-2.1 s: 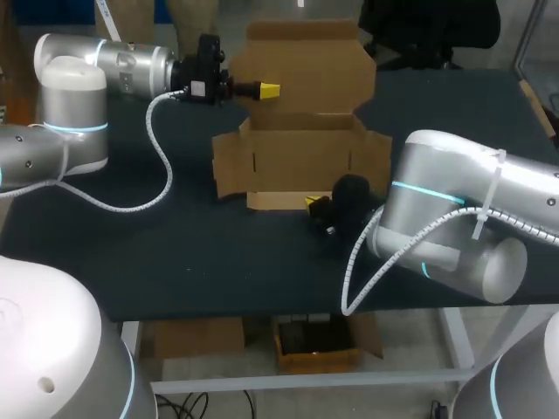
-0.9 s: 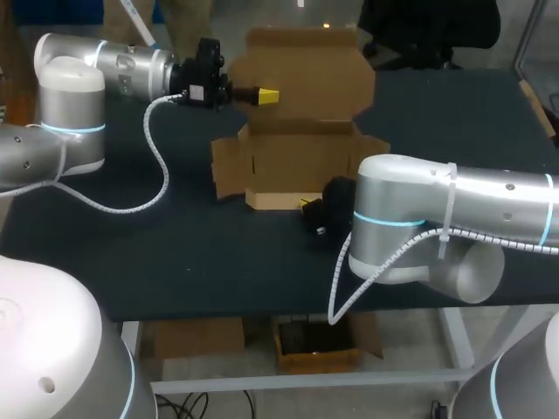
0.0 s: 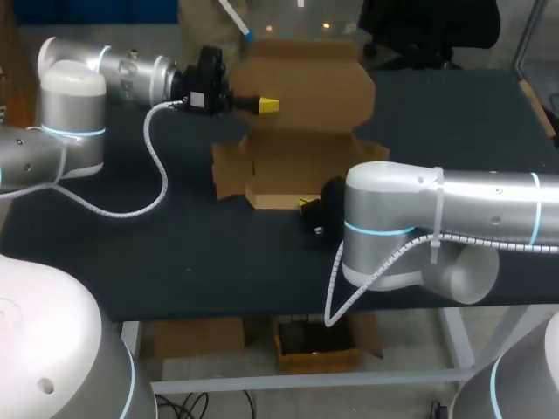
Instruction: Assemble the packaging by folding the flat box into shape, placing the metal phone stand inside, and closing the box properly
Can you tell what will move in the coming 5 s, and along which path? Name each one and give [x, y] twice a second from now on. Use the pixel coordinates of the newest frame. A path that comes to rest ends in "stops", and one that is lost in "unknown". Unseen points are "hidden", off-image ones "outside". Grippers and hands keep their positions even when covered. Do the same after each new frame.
cardboard box: [301, 129] [303, 134] [304, 138] [305, 139] [306, 141] stops
white and blue hockey stick: [234, 17] [228, 36] [229, 44] [235, 41] [231, 38] [220, 38] [212, 38] [212, 38] [204, 38] [192, 38] [196, 38]
robot's left gripper: [272, 102] [273, 115] [276, 125] [276, 129] [277, 132] [278, 137] [278, 140] [278, 140] [273, 139] stops

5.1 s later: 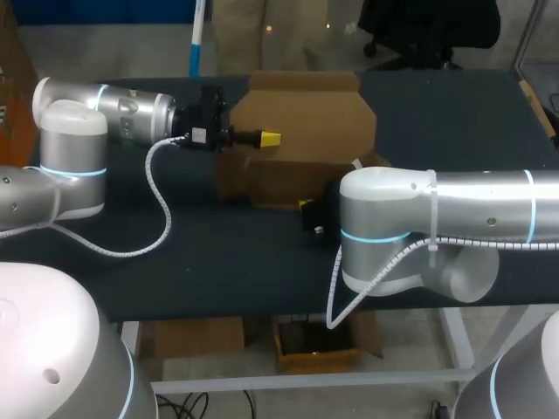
white and blue hockey stick: [197, 38] [215, 38] [196, 38] [167, 38] [210, 37] [251, 35] [233, 37] [204, 38] [199, 38] [229, 38] [240, 38]
robot's right gripper: [307, 205] [305, 204] [316, 210] [358, 206] [388, 210] [419, 211] [418, 209] [404, 193] [397, 186] [391, 181] [383, 179]

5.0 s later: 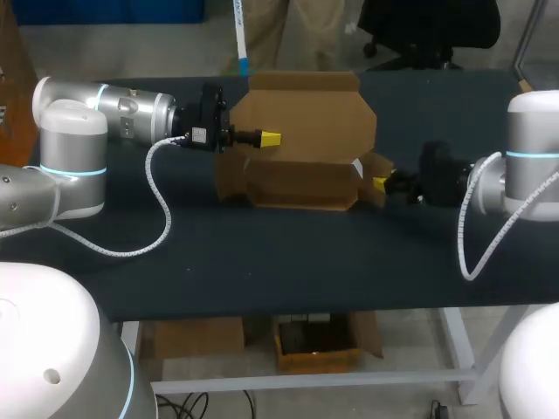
white and blue hockey stick: [240, 38] [328, 40] [359, 32] [357, 41] [361, 43] [323, 38] [269, 40] [194, 42] [191, 35] [189, 28] [197, 22]
robot's right gripper: [383, 179] [381, 185] [378, 188] [376, 186] [367, 188] [362, 193] [358, 201] [348, 199] [339, 198] [341, 202] [353, 209]

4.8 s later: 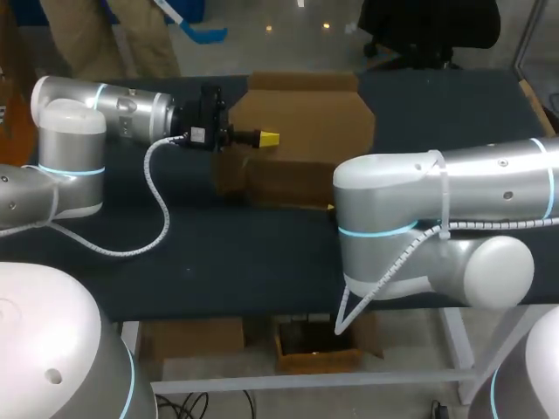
white and blue hockey stick: [187, 24] [213, 18] [239, 11] hidden hidden hidden hidden hidden [280, 14] [310, 32] [333, 34]
robot's right gripper: [349, 206] [361, 210] [381, 211] [379, 201] [371, 199] [366, 196] [357, 191] [353, 188] [350, 187] stops

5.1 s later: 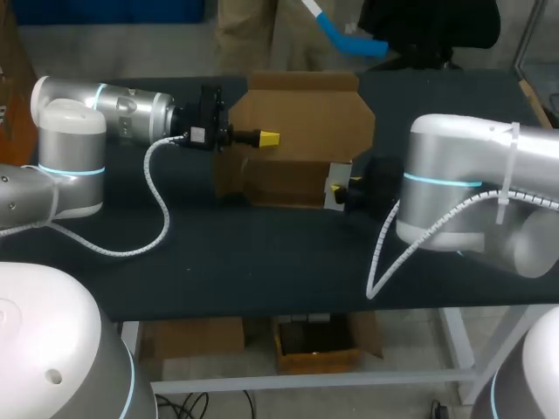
cardboard box: [296, 141] [296, 141] [296, 141] [296, 141] [295, 140] [294, 140] [293, 140] [294, 148] [308, 155] [330, 153] [350, 144]
white and blue hockey stick: [337, 33] hidden hidden hidden hidden hidden [186, 39] [210, 39] [229, 39] [206, 39] [179, 36]
robot's left gripper: [272, 136] [272, 136] [272, 136] [272, 136] [272, 136] [272, 136] [272, 137] [265, 130] [248, 132] [233, 135] [212, 133]
robot's right gripper: [347, 186] [347, 186] [346, 187] [347, 184] [347, 184] [348, 181] [348, 180] [346, 182] [361, 182] [372, 171] [379, 164]

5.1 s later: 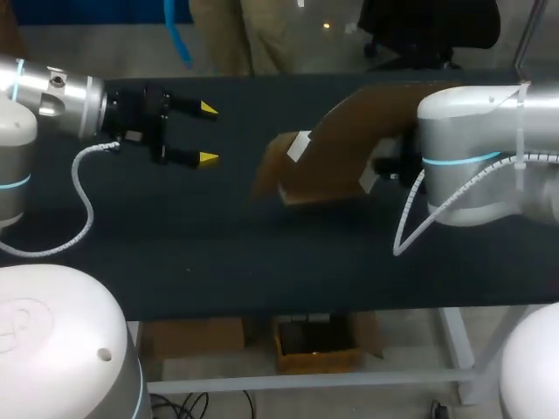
cardboard box: [352, 142] [364, 128] [362, 118] [353, 110] [342, 107] [327, 119] [319, 133] [317, 140] [314, 149] [309, 161] [305, 174]
white and blue hockey stick: [175, 35] [171, 32] hidden hidden [98, 42] [112, 39] [113, 39] [164, 38] [195, 38] [177, 39] [159, 39]
robot's left gripper: [210, 133] [200, 134] [190, 132] [184, 133] [184, 133] [188, 139] [187, 142] stops
robot's right gripper: [379, 163] [380, 157] [383, 152] [379, 157] [380, 157] [383, 170] [381, 178] [380, 188] [377, 189] [375, 199] [370, 207]

